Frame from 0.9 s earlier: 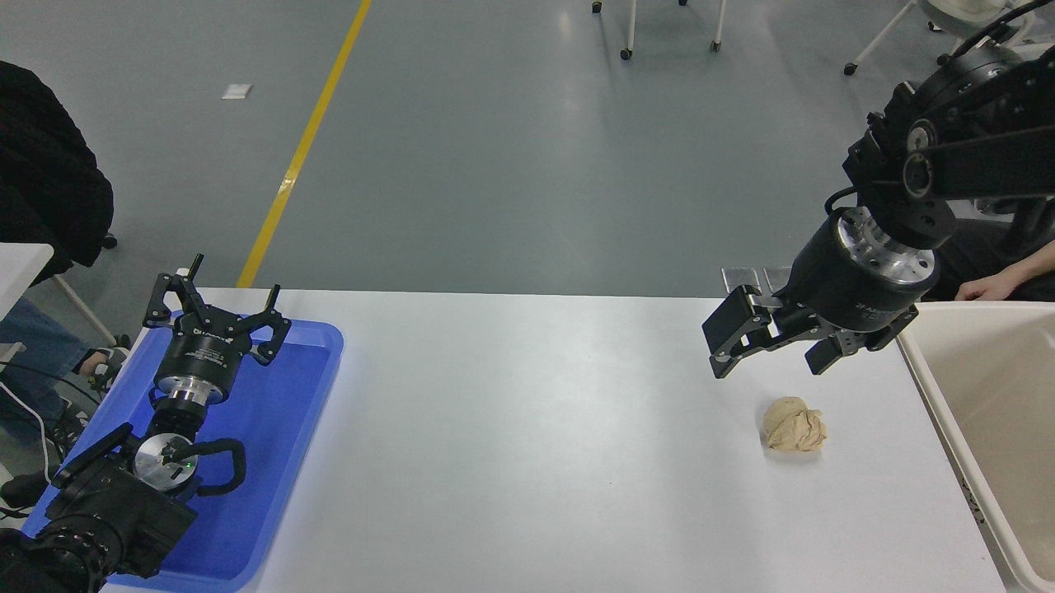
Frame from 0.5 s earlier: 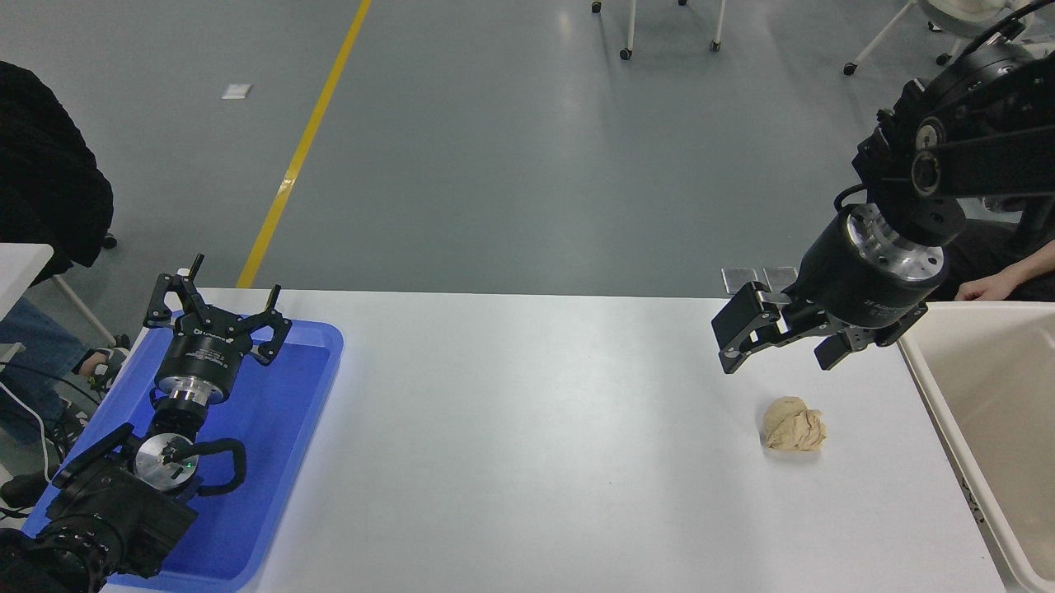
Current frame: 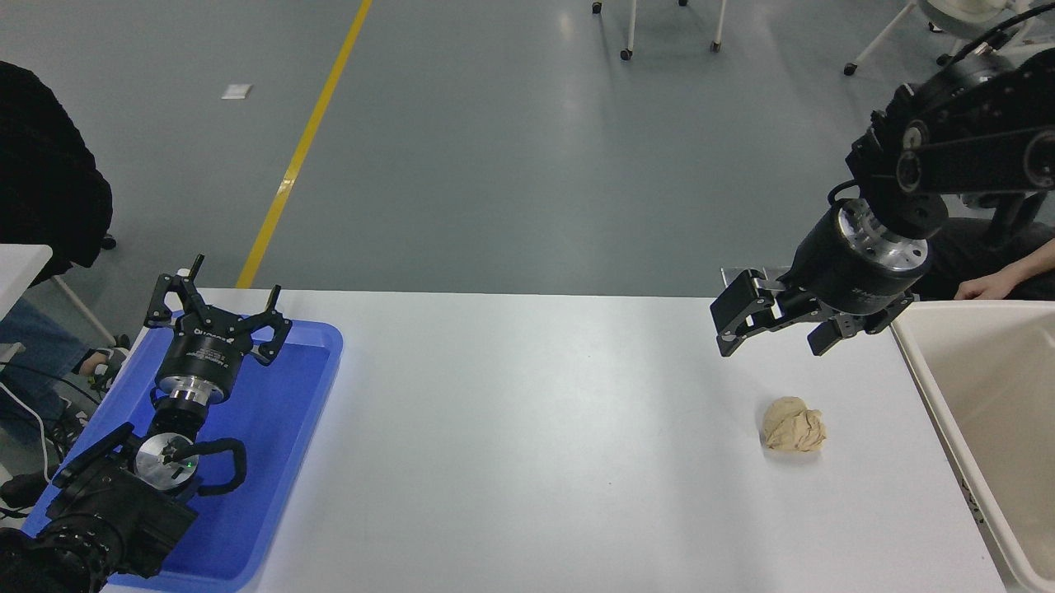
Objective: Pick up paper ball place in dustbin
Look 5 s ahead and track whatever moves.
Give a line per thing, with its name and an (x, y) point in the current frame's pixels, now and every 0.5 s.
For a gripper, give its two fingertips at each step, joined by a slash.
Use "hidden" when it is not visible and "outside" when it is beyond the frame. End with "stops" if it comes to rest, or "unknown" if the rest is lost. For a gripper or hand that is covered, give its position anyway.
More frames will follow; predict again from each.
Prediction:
crumpled brown paper ball: (793, 425) (793, 425) (793, 425) (793, 425) (793, 425) (791, 428) (812, 393) (851, 335) (887, 302) (1002, 300) hidden
robot's right gripper: (729, 344)/(812, 343) (746, 326)/(820, 321) (768, 362)/(832, 354) (767, 394)/(828, 391) (771, 416)/(824, 416) (788, 425)/(788, 425) (812, 380)/(812, 380) (845, 307)/(845, 307) (879, 288)/(879, 288) (992, 285)/(992, 285) outside

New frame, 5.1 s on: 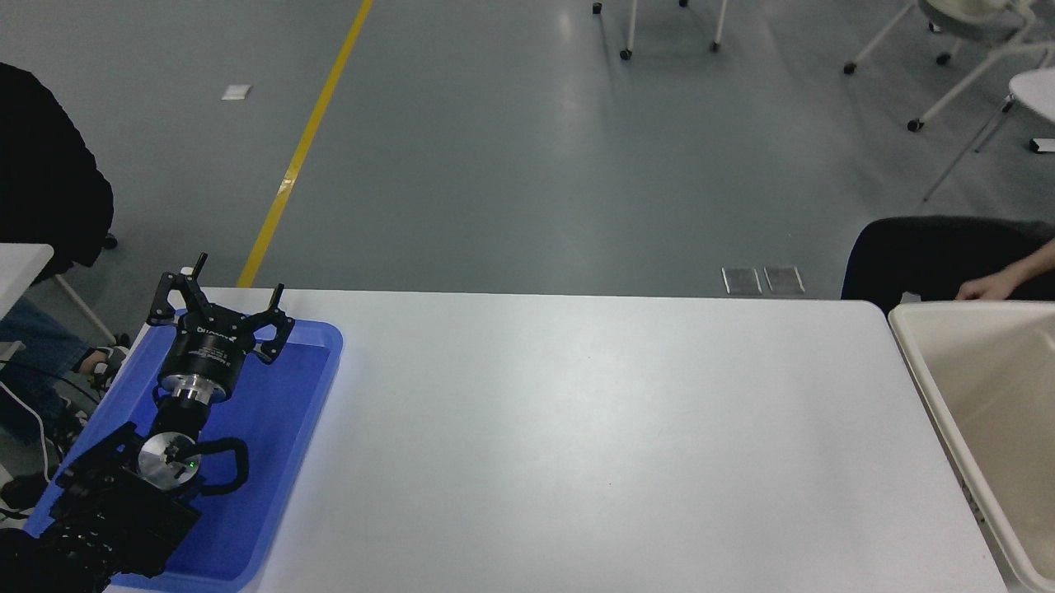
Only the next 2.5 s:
crumpled brown paper ball: hidden (1042, 435) (1033, 434) (1004, 460) hidden hidden
robot's right gripper: outside outside (998, 422)/outside (995, 411)/outside (981, 328)/(1038, 371) (892, 243)/(870, 301)

